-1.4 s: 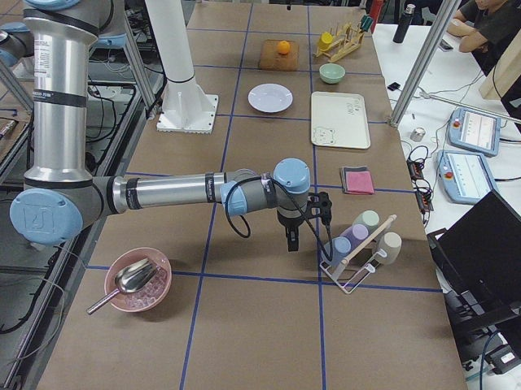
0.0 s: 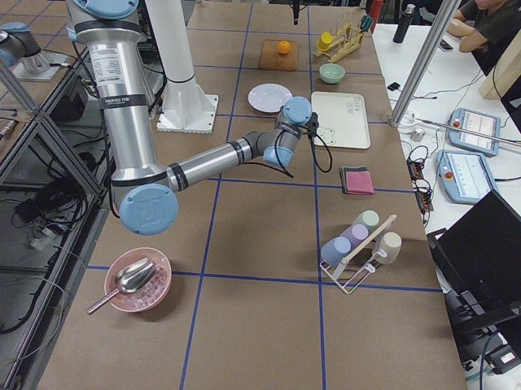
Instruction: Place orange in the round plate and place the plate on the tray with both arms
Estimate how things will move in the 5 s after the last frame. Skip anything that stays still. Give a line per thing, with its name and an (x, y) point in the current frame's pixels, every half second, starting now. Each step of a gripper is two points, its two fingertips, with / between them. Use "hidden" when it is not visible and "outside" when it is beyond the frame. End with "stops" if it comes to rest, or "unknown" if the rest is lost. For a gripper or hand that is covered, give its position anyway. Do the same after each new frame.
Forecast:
orange: (283, 47) (283, 47) (283, 47) (283, 47) (283, 48) (281, 58) (279, 68) (277, 79) (274, 89) (274, 93) (274, 94)
left gripper: (294, 146)/(294, 143) (278, 131)/(278, 127) (271, 125)/(271, 120) (269, 125)/(269, 120) (268, 124)/(268, 119) (267, 122)/(267, 117) (266, 120)/(266, 114) (266, 117)/(266, 111) (267, 112)/(267, 106) stops
right gripper: (296, 24)/(296, 21) (293, 36)/(293, 32) (290, 43)/(290, 38) (287, 47)/(287, 42) (284, 52)/(284, 45) (283, 62)/(282, 55) (281, 72)/(279, 65) (279, 83)/(277, 75) (276, 92)/(274, 84) (279, 89)/(277, 83) (281, 85)/(279, 79)

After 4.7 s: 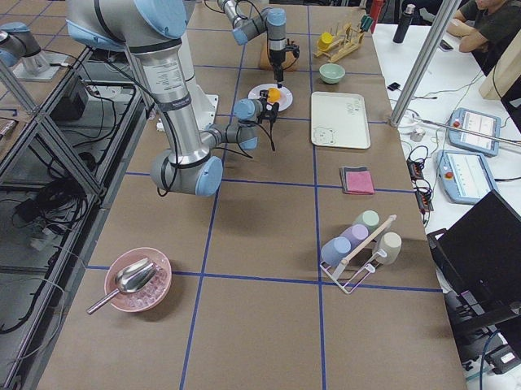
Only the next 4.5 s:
orange: (274, 94) (274, 93) (275, 93) (297, 89) (318, 85) (332, 89) (336, 101) (340, 111) stops
round white plate: (270, 97) (271, 97) (272, 96) (293, 92) (315, 88) (328, 92) (333, 105) (336, 115) stops
left gripper: (266, 110)/(266, 105) (267, 108)/(267, 104) (268, 105)/(268, 102) (286, 101)/(286, 98) (305, 97)/(305, 93) (318, 97)/(318, 94) (323, 103)/(324, 100) (326, 115)/(327, 112) (321, 150)/(323, 147) (316, 185)/(318, 183)
right gripper: (280, 88)/(278, 82) (281, 84)/(279, 78) (283, 80)/(281, 74) (289, 65)/(288, 60) (296, 50)/(296, 46) (300, 42)/(300, 37) (301, 40)/(301, 36) (301, 37)/(301, 33) (298, 27)/(298, 23) (295, 17)/(295, 14)

